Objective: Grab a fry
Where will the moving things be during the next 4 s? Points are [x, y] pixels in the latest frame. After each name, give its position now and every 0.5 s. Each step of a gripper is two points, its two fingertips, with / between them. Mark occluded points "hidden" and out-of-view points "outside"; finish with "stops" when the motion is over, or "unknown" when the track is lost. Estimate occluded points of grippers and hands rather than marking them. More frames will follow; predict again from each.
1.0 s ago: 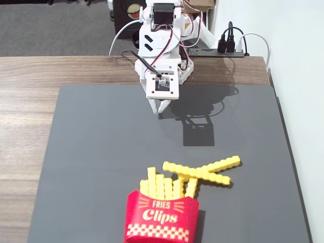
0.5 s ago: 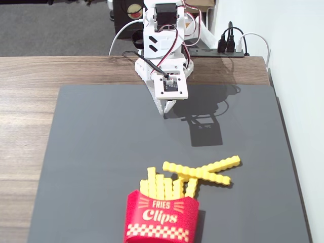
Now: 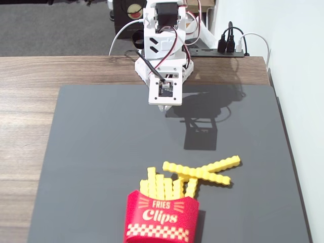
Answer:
yellow crinkle fry: [209, 169] [209, 169] [209, 169] [209, 169] [209, 169] [209, 169] [204, 166] [192, 147] [181, 129]
yellow crinkle fry: [196, 173] [196, 173] [196, 173] [196, 173] [196, 173] [197, 173] [200, 174] [211, 176] [221, 179]
gripper: [163, 110]/[163, 110] [174, 105]/[174, 105] [198, 112]/[198, 112] [210, 134]/[210, 134] [219, 149]/[235, 161] [219, 155]/[234, 167] [220, 157]/[223, 160] [216, 150]/[219, 153] [186, 115]/[190, 117]

